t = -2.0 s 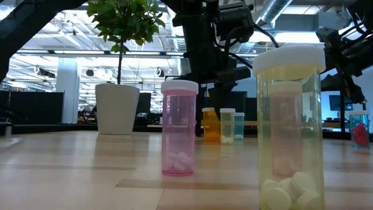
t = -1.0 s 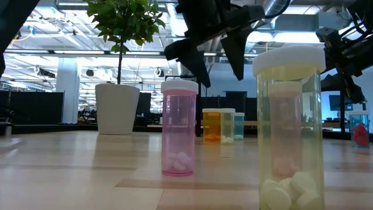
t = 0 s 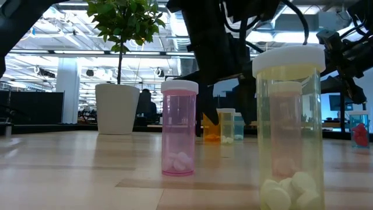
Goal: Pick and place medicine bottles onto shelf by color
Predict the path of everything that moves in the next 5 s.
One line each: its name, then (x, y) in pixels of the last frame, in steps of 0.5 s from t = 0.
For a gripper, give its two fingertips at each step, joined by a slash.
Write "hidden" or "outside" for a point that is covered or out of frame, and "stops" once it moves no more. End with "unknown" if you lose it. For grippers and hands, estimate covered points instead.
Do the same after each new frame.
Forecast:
small pale yellow pill bottle: (227, 127) (227, 127) (237, 125) (241, 124) (239, 124) stops
robot's left gripper: (218, 123)/(246, 124) (224, 126)/(238, 126) (238, 124)/(247, 123) (236, 123)/(244, 122) (234, 122)/(241, 122) (229, 123)/(243, 123) (235, 108)/(252, 105) (206, 45)/(219, 39) (134, 6)/(143, 4) (115, 64)/(123, 58) (138, 75)/(142, 69)

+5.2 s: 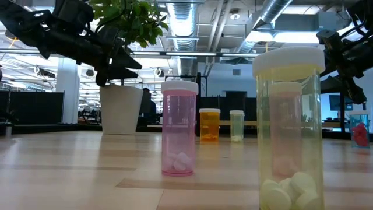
robot's left gripper: (138, 75)/(141, 68) (126, 65)/(129, 59) (106, 59)/(110, 54) (101, 67)/(105, 59) (102, 62)/(104, 56) stops
robot's right gripper: (301, 88)/(307, 100) (301, 89)/(307, 100) (301, 88)/(307, 100) (301, 89)/(307, 100) (301, 89)/(307, 100) (301, 88)/(307, 100) (300, 87)/(306, 98) (300, 87)/(306, 99) (283, 63)/(287, 76) (268, 73)/(279, 82) (255, 83)/(271, 85)

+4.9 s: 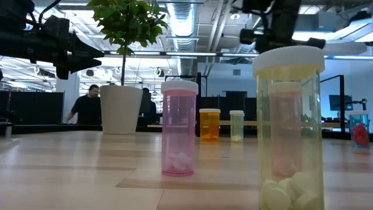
small blue bottle with white pills: (238, 126) (238, 126) (238, 126) (238, 126) (238, 126) (241, 126) (245, 116) (260, 105) hidden hidden hidden
robot's right gripper: (261, 81)/(277, 84) (241, 93)/(257, 95) (228, 108)/(254, 110) (225, 122)/(252, 123) (228, 123)/(249, 124) (235, 125)/(246, 126) (240, 114)/(252, 115) (257, 106)/(266, 105) (263, 110)/(270, 109) (268, 112)/(273, 112) (262, 116)/(267, 116)

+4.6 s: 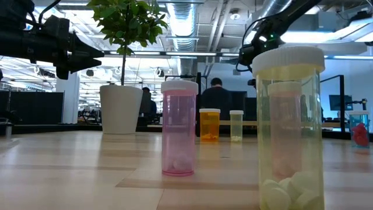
robot's right gripper: (267, 112)/(273, 112) (261, 117)/(266, 117) (263, 117)/(267, 118) (264, 117)/(269, 118) (266, 117)/(271, 118) (264, 117)/(273, 118) (264, 102)/(274, 102) (257, 88)/(273, 87) (244, 84)/(263, 84) (232, 72)/(254, 74) (225, 82)/(249, 84)

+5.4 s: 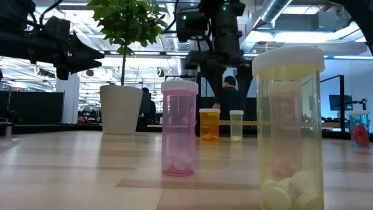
small pale yellow pill bottle: (237, 126) (236, 126) (234, 126) (233, 122) (244, 105) (244, 99) (235, 104) (230, 107) (230, 109) stops
robot's right gripper: (221, 108)/(245, 108) (225, 122)/(250, 123) (221, 122)/(242, 123) (222, 121)/(235, 122) (238, 96)/(250, 97) (244, 99)/(255, 99) (235, 100)/(244, 102) (222, 107)/(229, 110) (223, 105)/(229, 108) (226, 109)/(232, 111) (230, 111)/(235, 113)

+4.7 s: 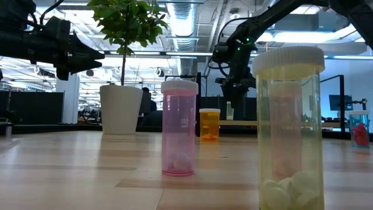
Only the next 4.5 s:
robot's right gripper: (227, 110)/(233, 112) (232, 112)/(237, 113) (236, 113)/(242, 114) (235, 112)/(243, 114) (233, 97)/(245, 99) (235, 86)/(250, 86) (233, 76)/(248, 77) (221, 67)/(239, 68) (214, 67)/(234, 69) (249, 72)/(274, 67)

